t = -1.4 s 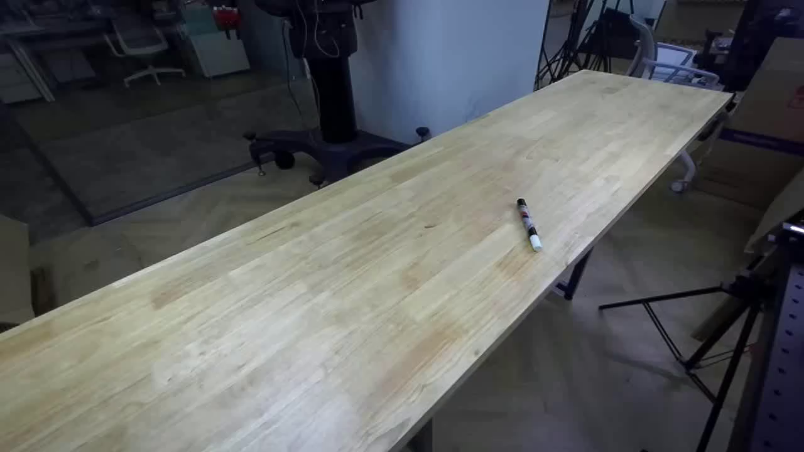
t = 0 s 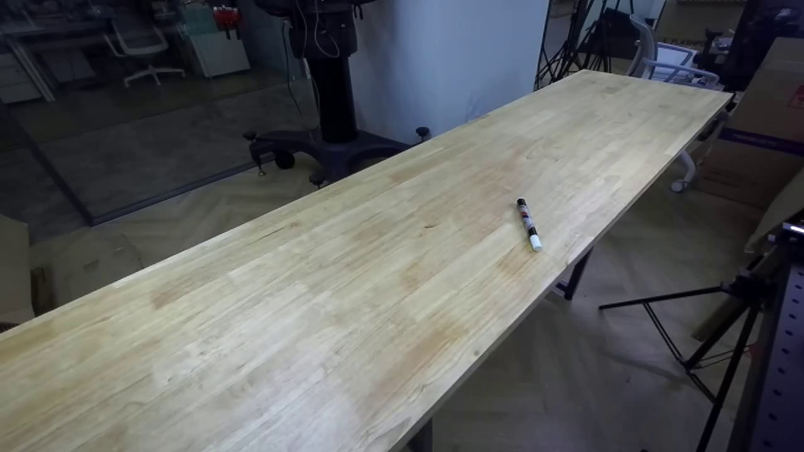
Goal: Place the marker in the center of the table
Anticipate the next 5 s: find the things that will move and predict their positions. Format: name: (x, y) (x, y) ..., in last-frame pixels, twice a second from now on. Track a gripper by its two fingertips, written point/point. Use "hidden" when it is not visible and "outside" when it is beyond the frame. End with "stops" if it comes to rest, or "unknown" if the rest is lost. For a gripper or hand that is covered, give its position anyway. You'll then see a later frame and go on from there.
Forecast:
black and white marker: (529, 225) (529, 225) (529, 225) (529, 225) (529, 225) (529, 225) (529, 225) (529, 225) (530, 225) (533, 226) (517, 214)
black robot gripper: outside (566, 23)/(634, 17) (556, 68)/(619, 60) (541, 116)/(602, 110) (524, 166)/(584, 166) (518, 194)/(575, 196) (520, 206)/(573, 208) (521, 219)/(571, 221) (523, 223)/(560, 224) (525, 222)/(544, 222) (507, 209)/(517, 208)

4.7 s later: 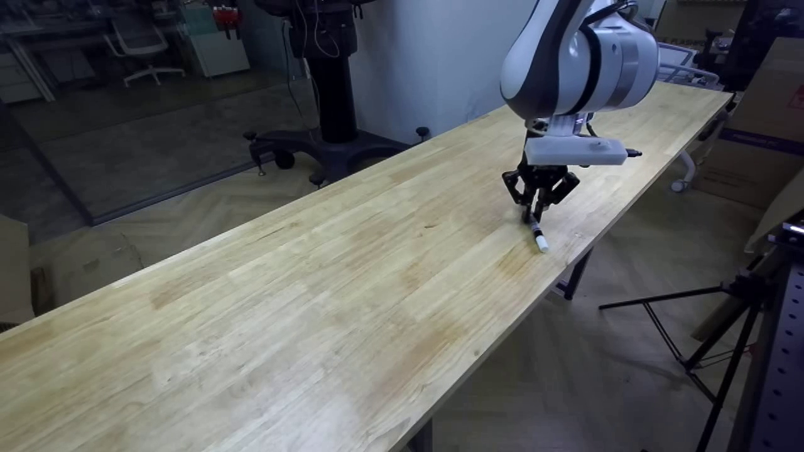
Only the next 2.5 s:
black and white marker: (534, 226) (502, 203) (468, 202) (439, 220) (435, 237) (435, 237)
black robot gripper: (526, 221)/(536, 221) (490, 199)/(500, 197) (453, 198)/(463, 195) (422, 217)/(433, 212) (417, 234)/(432, 226) (404, 236)/(437, 216)

